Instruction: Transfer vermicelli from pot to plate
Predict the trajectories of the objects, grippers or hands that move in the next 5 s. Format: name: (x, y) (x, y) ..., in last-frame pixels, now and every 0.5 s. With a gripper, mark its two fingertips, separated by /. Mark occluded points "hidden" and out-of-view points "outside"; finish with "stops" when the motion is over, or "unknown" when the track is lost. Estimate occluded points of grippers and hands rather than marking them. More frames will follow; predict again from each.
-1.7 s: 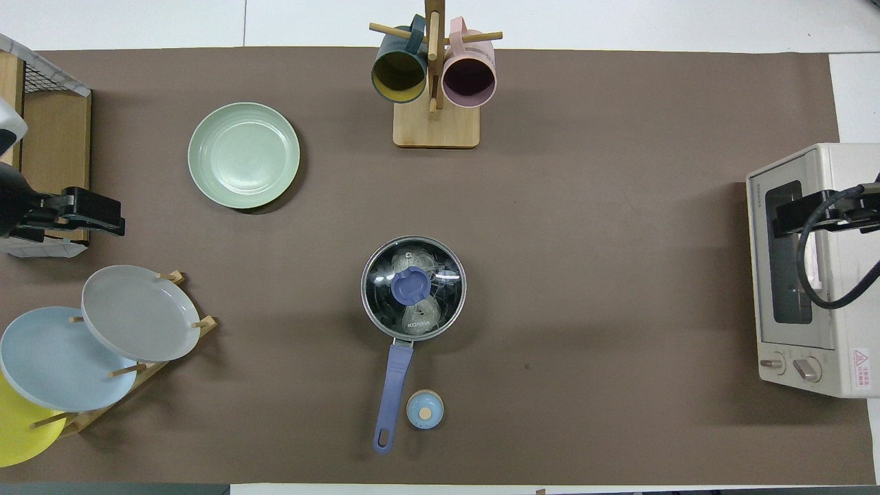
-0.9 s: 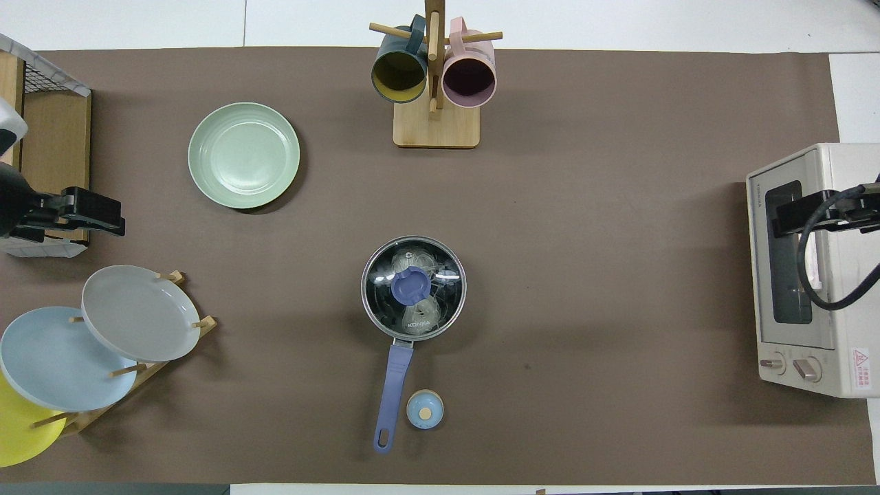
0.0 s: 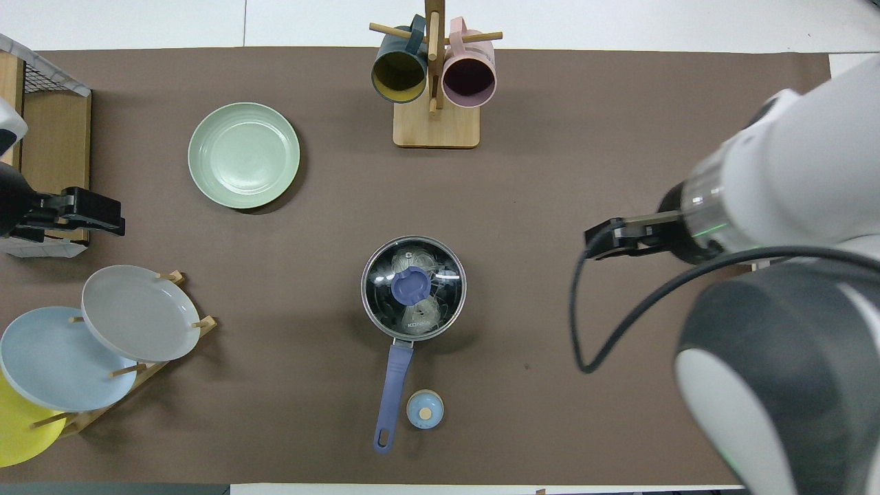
glass lid with blue knob: (414, 287) (414, 287) (414, 287) (414, 287) (414, 287) (415, 282) (461, 254) (546, 229) (624, 225) (637, 235) (635, 244)
robot's right gripper: (615, 254)/(541, 260) (443, 283)/(381, 288) (437, 286)/(381, 294) (439, 285)/(384, 290) (433, 288)/(395, 291) (432, 287)/(395, 290) (457, 261)/(418, 267) (600, 212)/(563, 225) (661, 217)/(628, 231) (661, 230)/(630, 243) (678, 231)/(632, 248)

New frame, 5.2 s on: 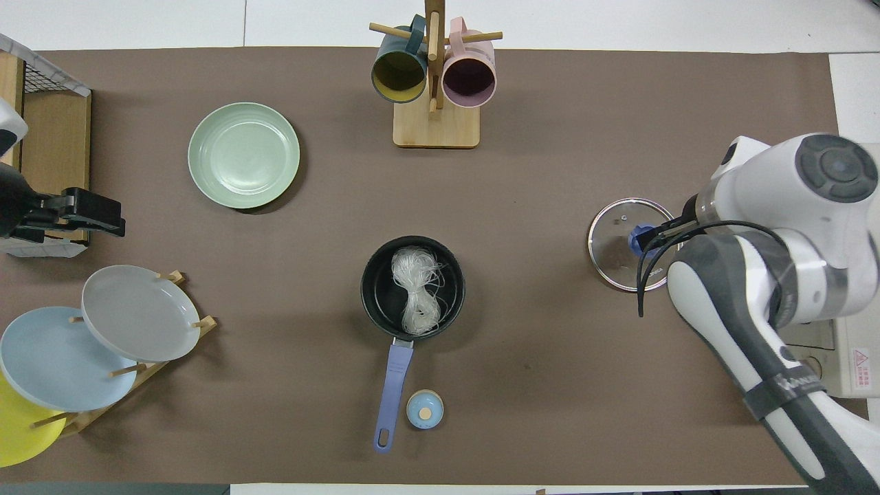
white vermicelli bundle: (417, 289) (417, 289) (417, 289) (417, 289) (417, 289) (417, 289) hidden (401, 285) (280, 206) (221, 165) (241, 169)
robot's left gripper: (115, 226)/(38, 232) (146, 223)/(71, 231) (340, 254)/(275, 262) (421, 272)/(365, 280) (434, 290)/(382, 298) (441, 299)/(394, 304) (424, 300)/(414, 301) (406, 291)/(397, 292) (278, 213)/(268, 216) (212, 170)/(203, 172) (246, 179)/(239, 180)
robot's right gripper: (698, 223)/(647, 241) (785, 226)/(720, 238) (810, 240)/(735, 250) (843, 236)/(767, 239) (838, 246)/(762, 250) (842, 232)/(766, 233) (847, 243)/(769, 239) (860, 232)/(783, 232) (871, 226)/(793, 226) stops

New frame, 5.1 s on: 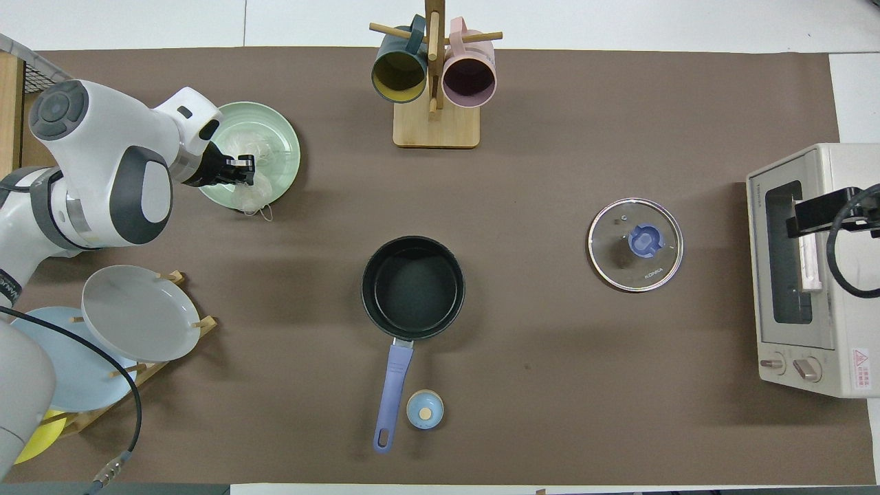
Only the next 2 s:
robot's left gripper: (247, 177)/(239, 178) (245, 169)/(233, 170) (247, 156)/(199, 160) (174, 157)/(113, 162) (119, 211)/(45, 216)

